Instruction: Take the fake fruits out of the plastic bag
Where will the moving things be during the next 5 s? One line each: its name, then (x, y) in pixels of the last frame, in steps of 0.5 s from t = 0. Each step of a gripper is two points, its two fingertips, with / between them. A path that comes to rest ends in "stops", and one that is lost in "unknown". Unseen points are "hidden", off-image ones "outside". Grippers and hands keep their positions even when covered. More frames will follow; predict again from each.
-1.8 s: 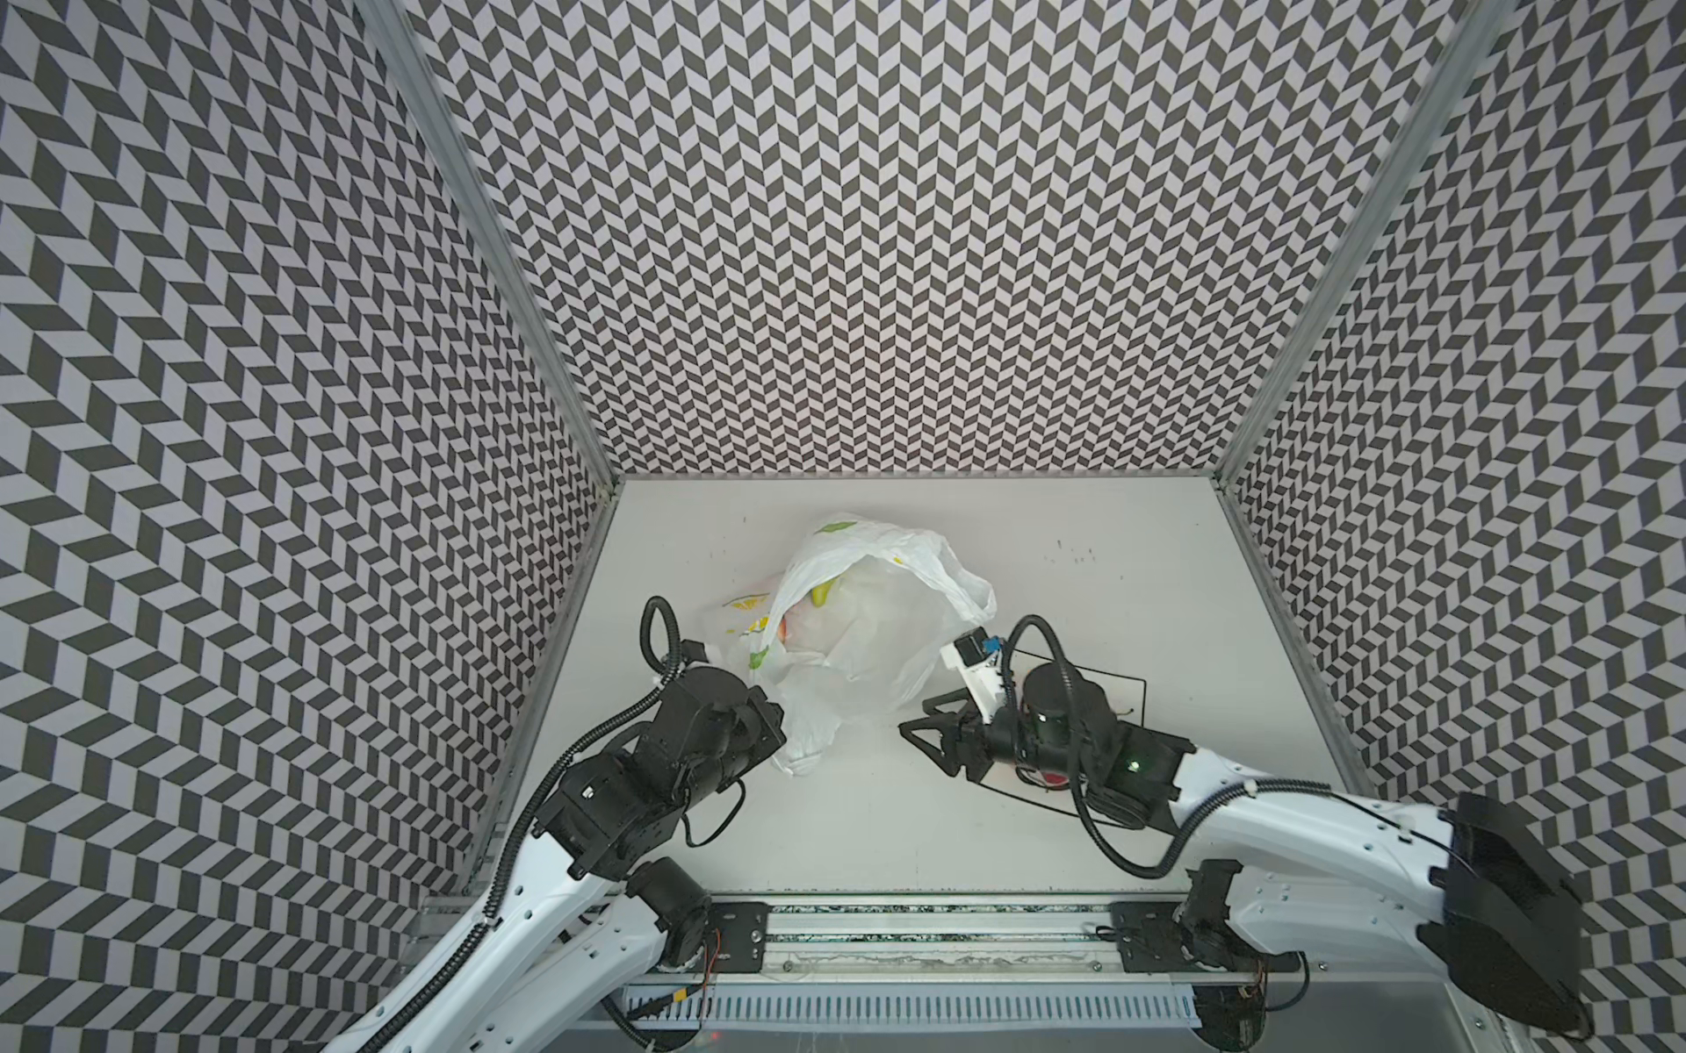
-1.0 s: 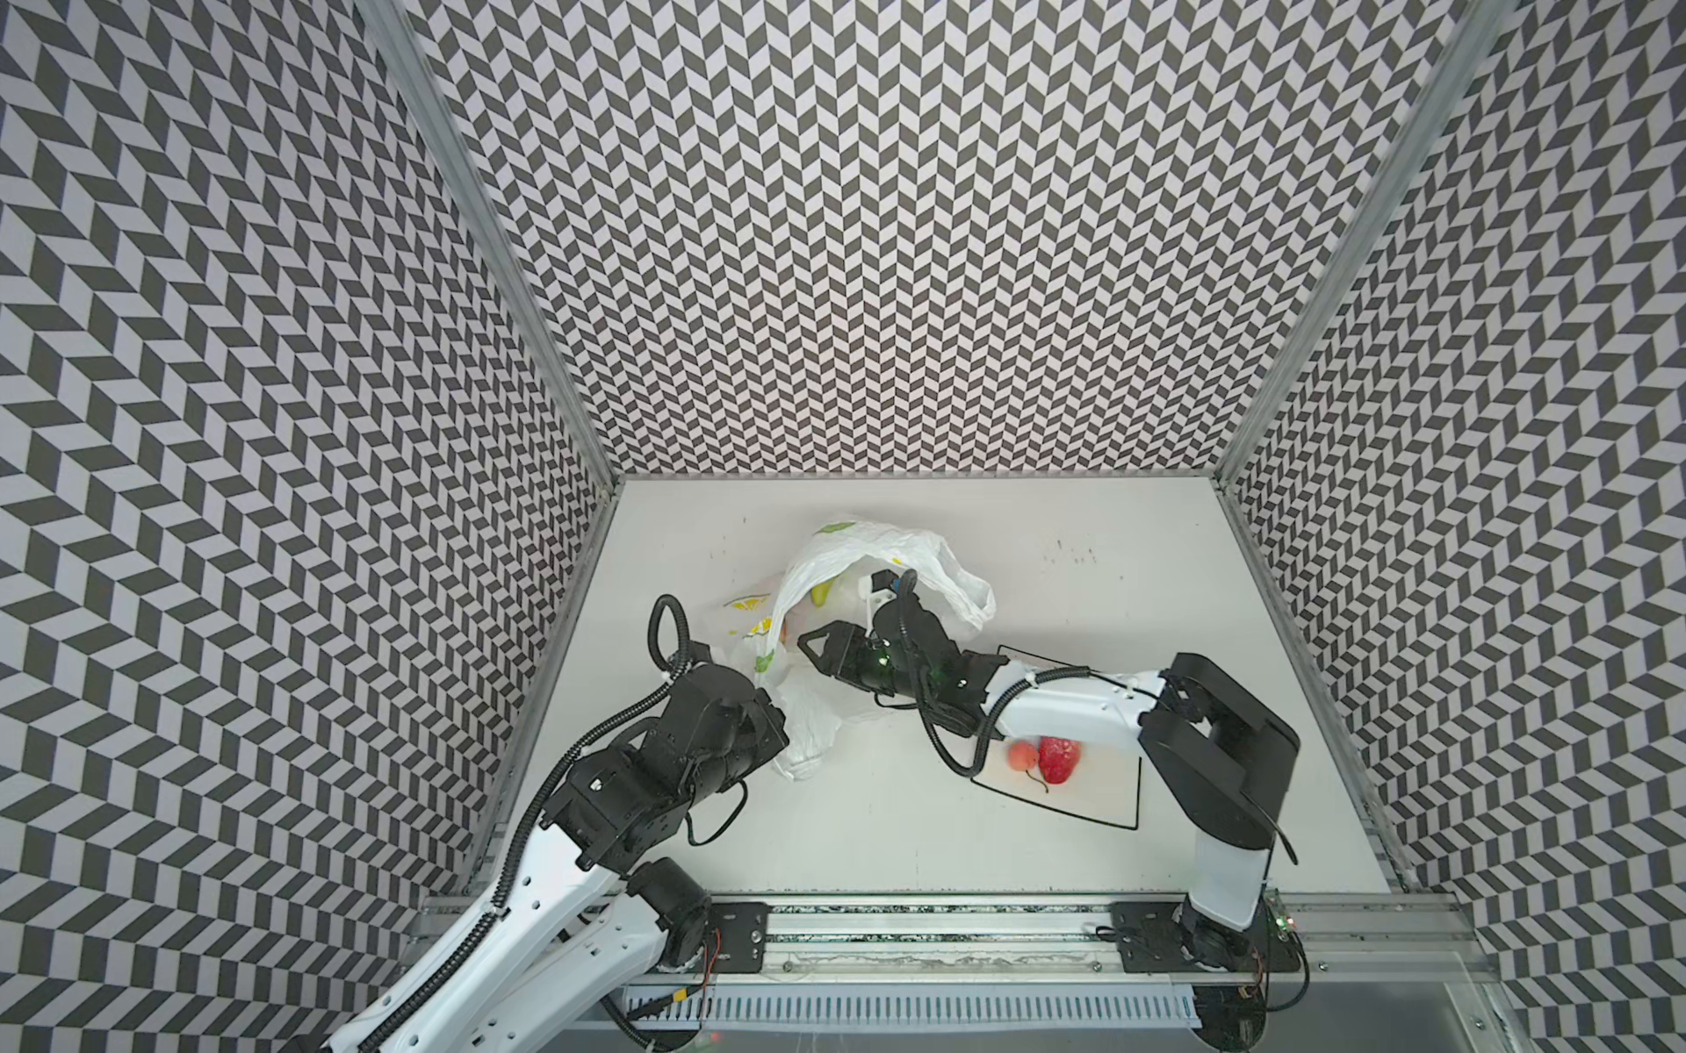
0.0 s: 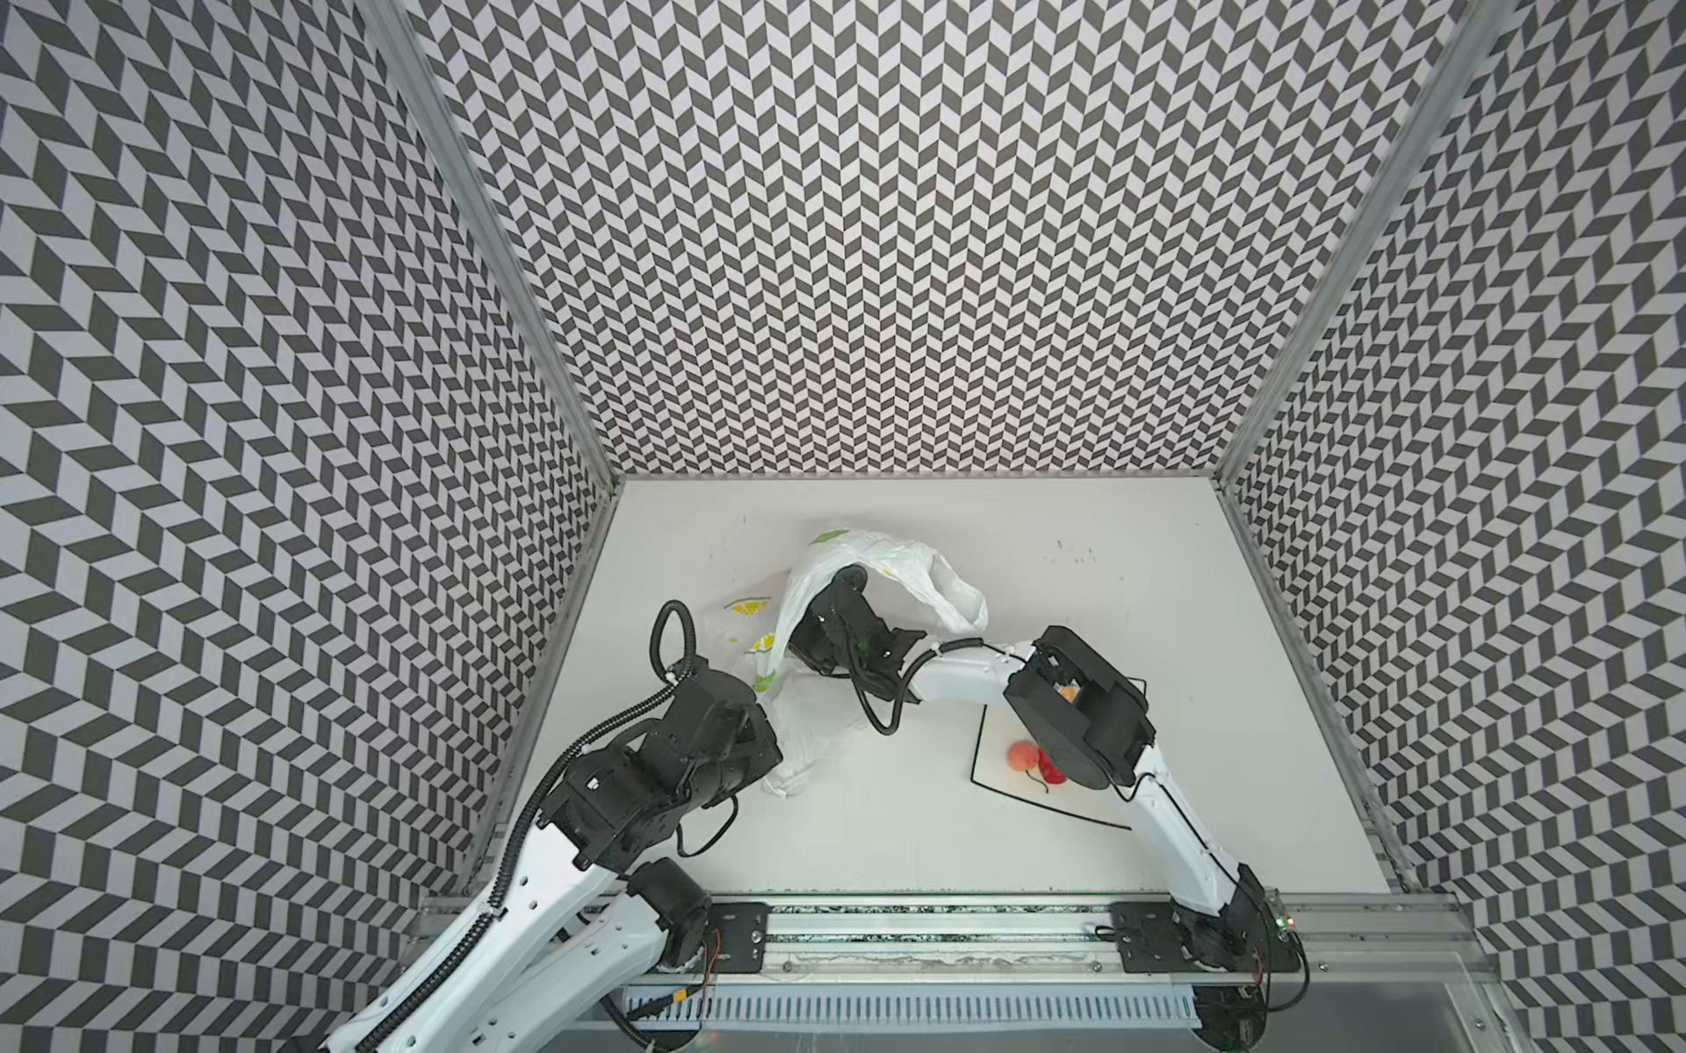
robot's left gripper: (772, 739)/(773, 738) (774, 739)/(776, 738) (773, 736)/(775, 736) (770, 737)/(771, 736) (773, 735)/(774, 734) (775, 728)/(776, 727) (780, 710)/(782, 709) (775, 730)/(776, 729) (730, 740)/(783, 703) (652, 675)/(712, 616) (602, 640)/(643, 576)
robot's right gripper: (766, 616)/(787, 633) (765, 617)/(786, 636) (753, 612)/(771, 629) (768, 613)/(778, 620) (774, 613)/(796, 627) (738, 607)/(763, 627) (739, 610)/(748, 619) (787, 614)/(792, 618) (795, 608)/(811, 620) (793, 620)/(815, 634) (805, 625)/(829, 637)

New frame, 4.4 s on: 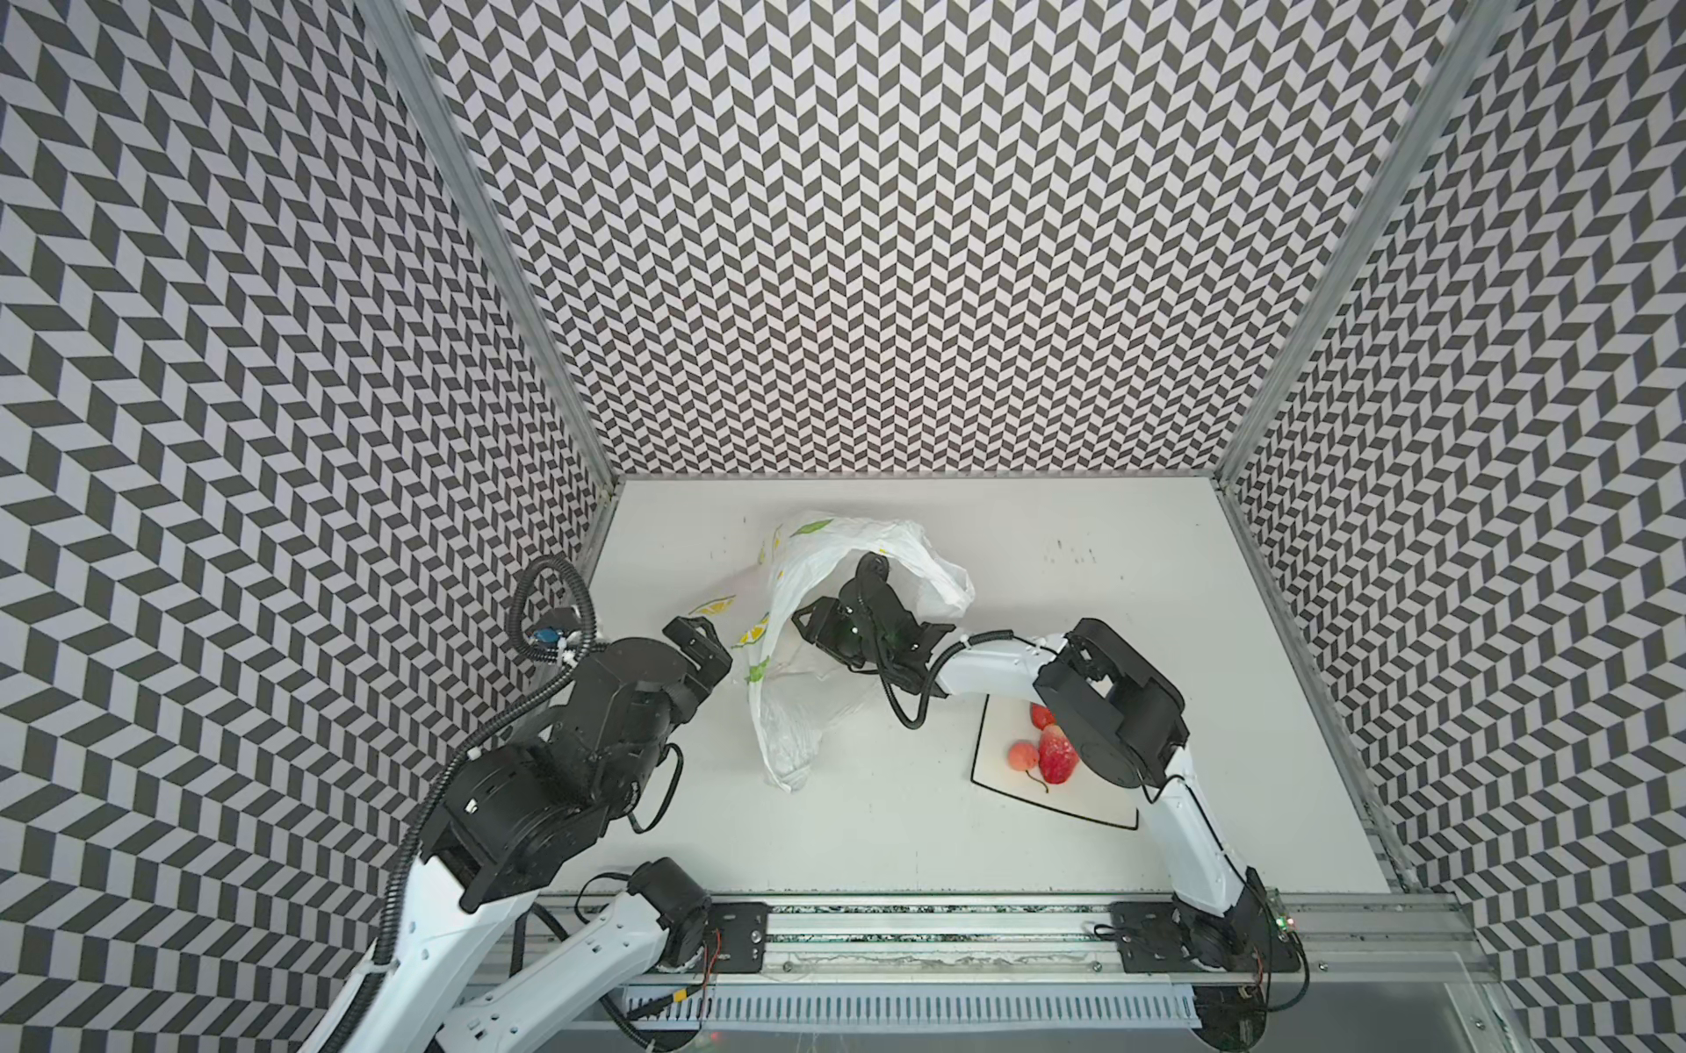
robot's left gripper: (652, 682)/(710, 623) (597, 634)/(641, 569) (646, 677)/(659, 616) (663, 645)/(672, 605) (688, 614)/(688, 611) (726, 557)/(727, 556) (708, 617)/(709, 616) (746, 582)/(747, 581) (698, 647)/(726, 621) (683, 629)/(736, 592) (720, 642)/(783, 611)
robot's right gripper: (792, 617)/(813, 630) (806, 626)/(830, 638) (802, 628)/(826, 638) (797, 617)/(821, 627) (799, 617)/(823, 627) (814, 628)/(841, 639) (823, 636)/(854, 648) (827, 639)/(859, 650) (832, 645)/(865, 654) (821, 653)/(854, 658) (824, 663)/(857, 665)

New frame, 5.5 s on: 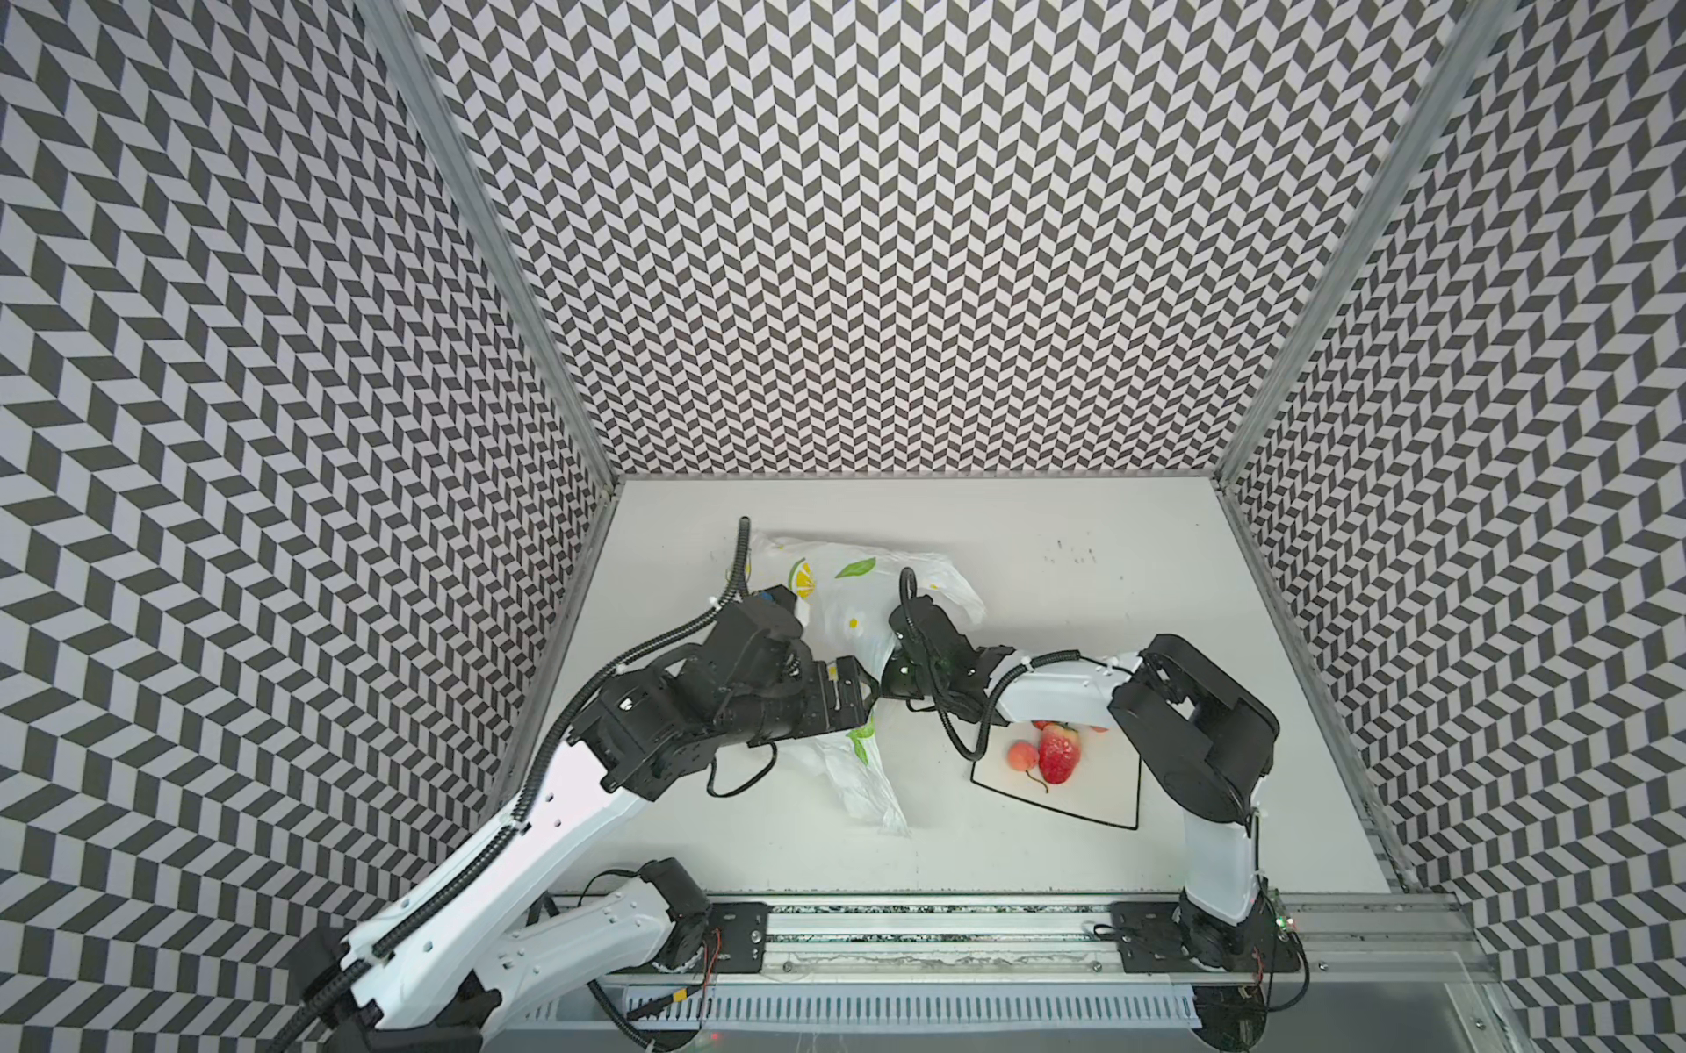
white plastic bag with lemon print: (827, 653) (823, 649) (811, 643) (798, 639) (793, 637) stops
red strawberry with green stem: hidden hidden hidden hidden hidden hidden hidden hidden (804, 666) (837, 675) (928, 690)
robot's left gripper: (807, 703)/(876, 687) (803, 722)/(871, 718) (804, 723)/(830, 721) (777, 731)/(779, 731) (763, 732)/(765, 732) (772, 724)/(774, 724) (781, 741)/(835, 729) (787, 768)/(821, 760) (775, 756)/(776, 755) (775, 750)/(776, 749) (786, 745)/(787, 744)
robot's right gripper: (826, 671)/(856, 674) (795, 671)/(818, 676) (779, 669)/(801, 676) (787, 651)/(816, 660) (786, 628)/(817, 647) (769, 629)/(802, 654) (762, 627)/(788, 650) (766, 634)/(784, 649) (791, 642)/(808, 654) (822, 655)/(839, 666) (927, 687)/(941, 699)

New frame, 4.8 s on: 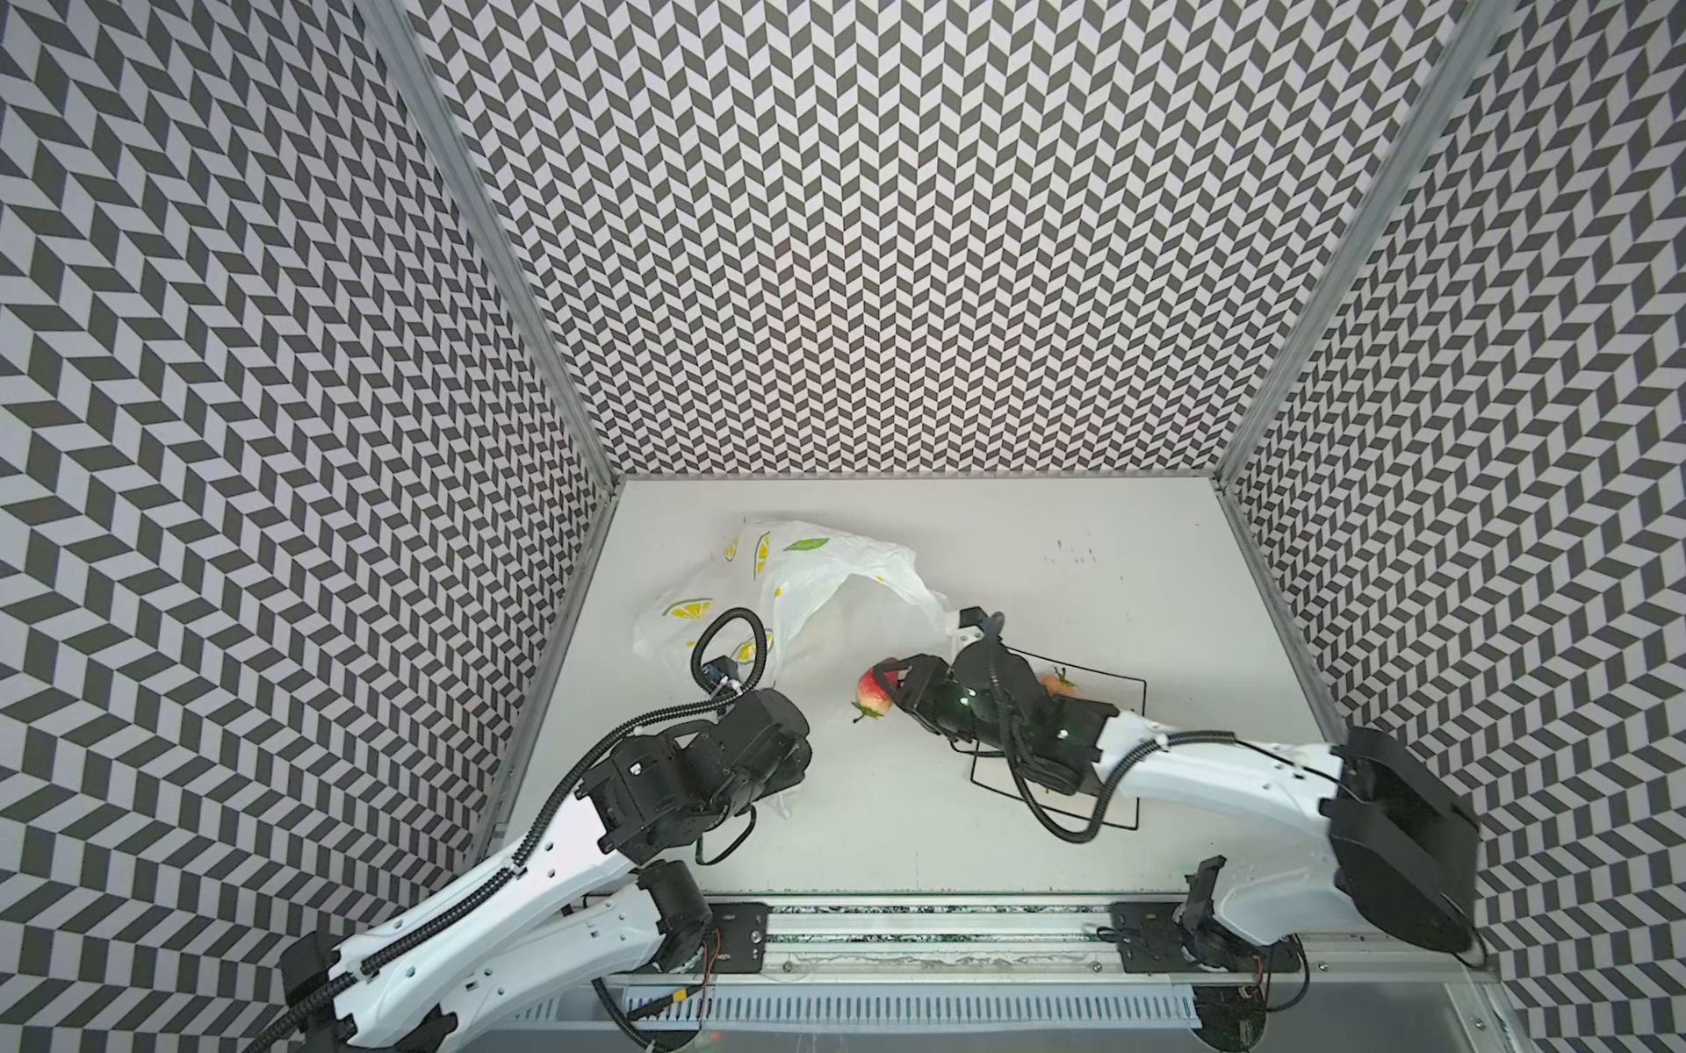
red strawberry with green stem: (880, 690) (1001, 690) (1021, 702) (1022, 710) (1022, 711) hidden hidden hidden hidden (1022, 711) (1022, 711)
robot's right gripper: (875, 674)/(891, 685) (1007, 680)/(1024, 692) (1018, 690)/(1041, 697) (1002, 697)/(1037, 707) (1003, 659)/(1040, 668) (875, 717)/(898, 700) (787, 690)/(810, 693) (780, 637)/(796, 654) (776, 608)/(787, 626) (776, 594)/(786, 612) (784, 605)/(787, 610)

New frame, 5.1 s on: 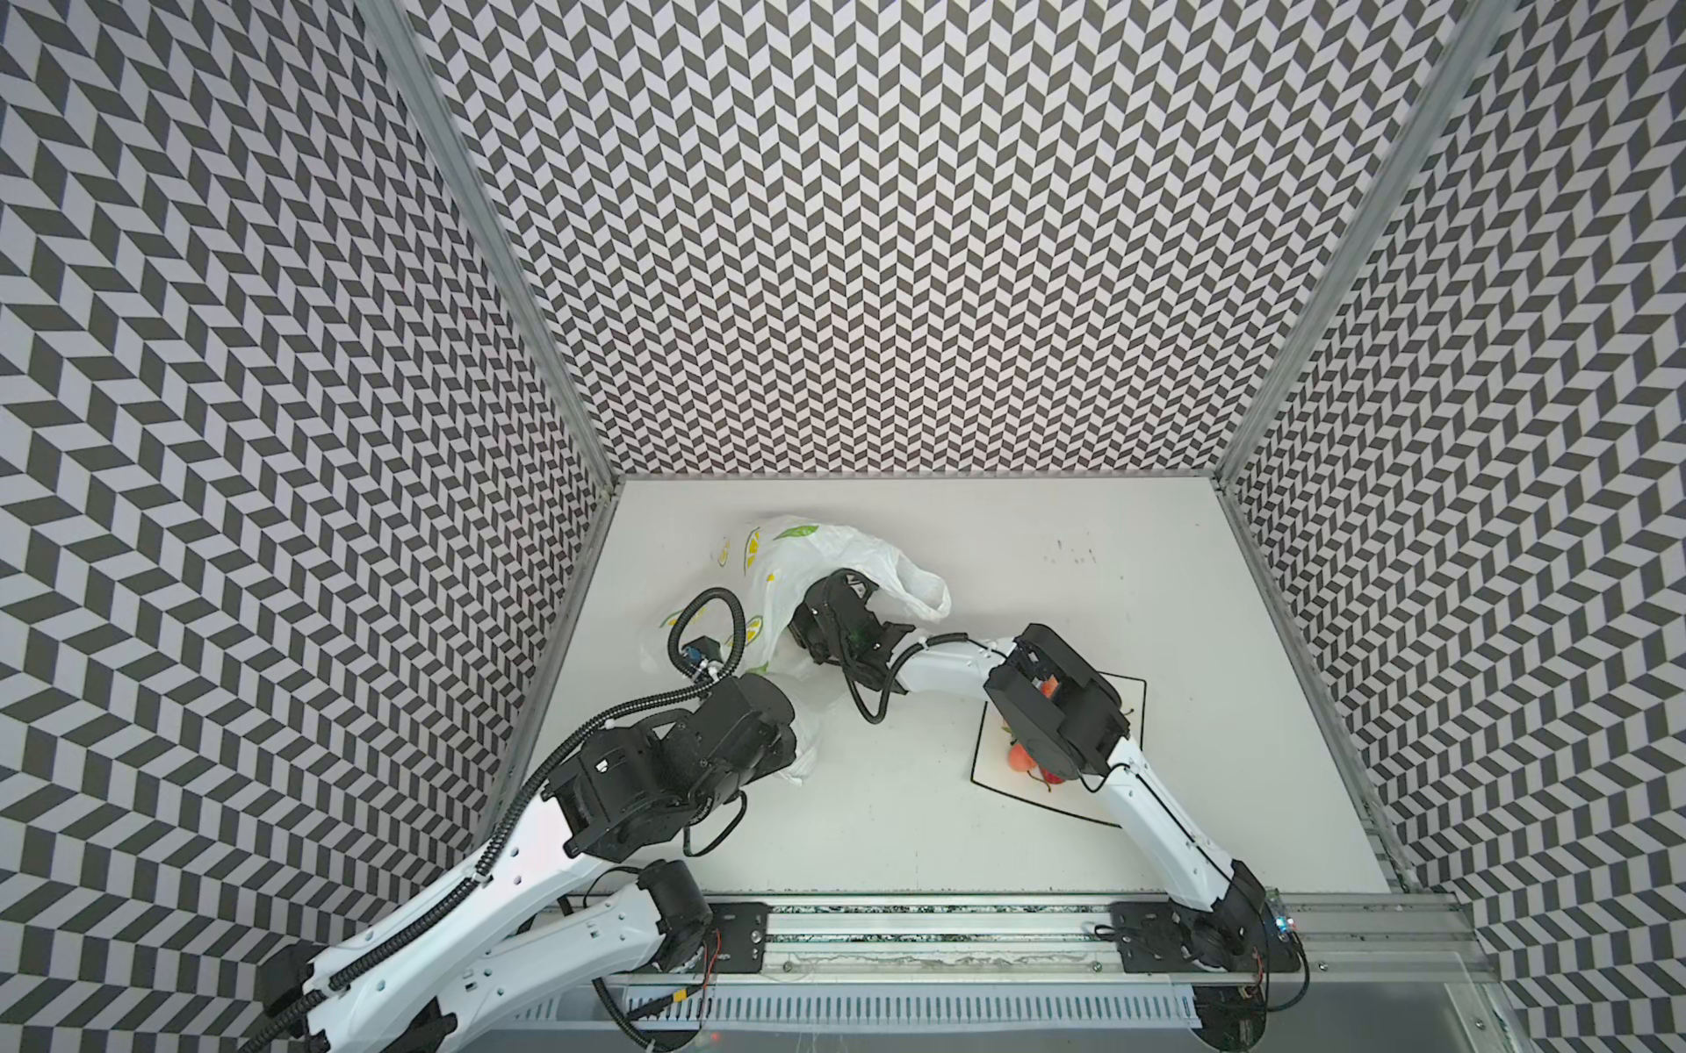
red-orange strawberry: hidden hidden (809, 629) (862, 666) (987, 693) (1112, 737) (1117, 763) (1106, 750) (1106, 750) hidden (1106, 750)
robot's right gripper: (785, 607)/(787, 610) (793, 607)/(794, 609) (827, 613)/(828, 615) (890, 659)/(891, 660) (1031, 688)/(1032, 690) (1144, 742)/(1146, 744) (1146, 764)/(1148, 767) (1133, 750)/(1162, 784) (1068, 672)/(1094, 683) (865, 687)/(881, 679) (793, 649)/(805, 654)

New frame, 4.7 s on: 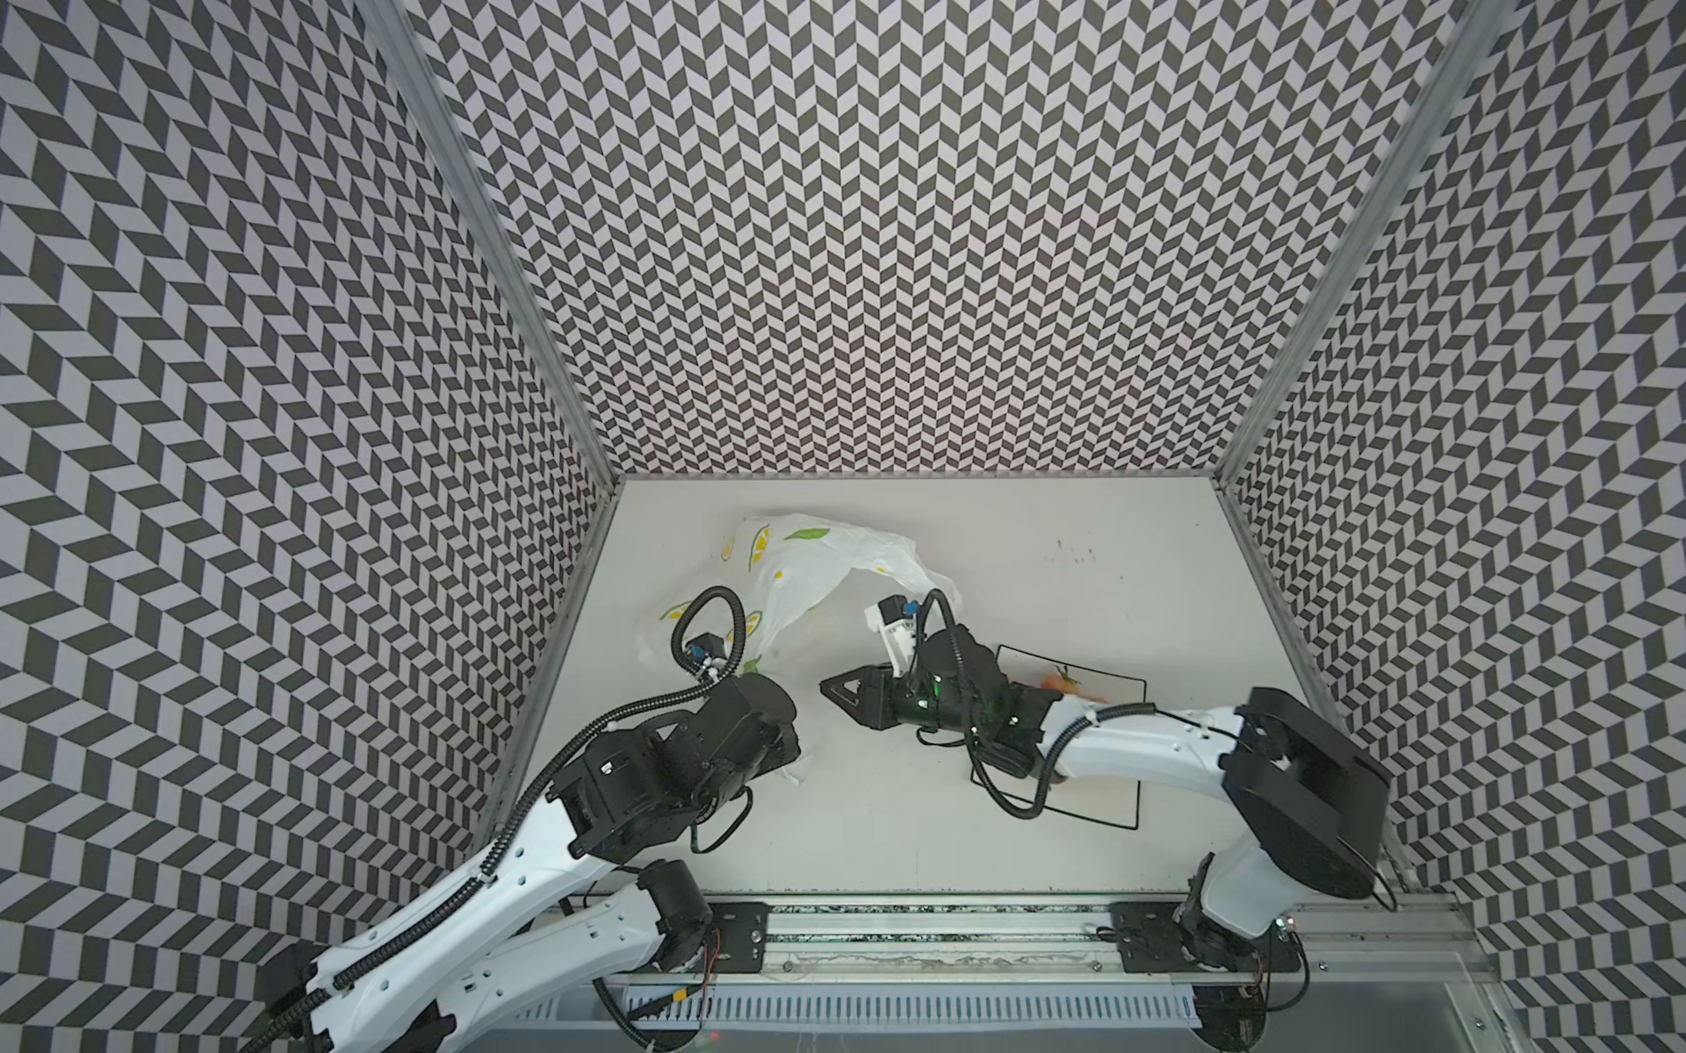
yellow-green fake fruit: hidden hidden hidden hidden hidden hidden (809, 621) (810, 631) (826, 664) (878, 699) (984, 719)
robot's left gripper: (778, 719)/(779, 718) (778, 713)/(780, 713) (781, 710)/(782, 709) (780, 710)/(782, 709) (784, 708)/(785, 708) (812, 689)/(814, 689) (798, 695)/(799, 695) (783, 713)/(784, 713) (789, 702)/(791, 702) (798, 692)/(800, 691) (804, 689)/(805, 688)
robot's right gripper: (823, 686)/(833, 683) (789, 626)/(802, 637) (790, 595)/(808, 619) (790, 557)/(815, 583) (779, 567)/(825, 584) (773, 569)/(812, 583) (788, 574)/(814, 587) (799, 605)/(824, 619) (796, 634)/(819, 648) (848, 679)/(871, 689) (969, 694)/(996, 701)

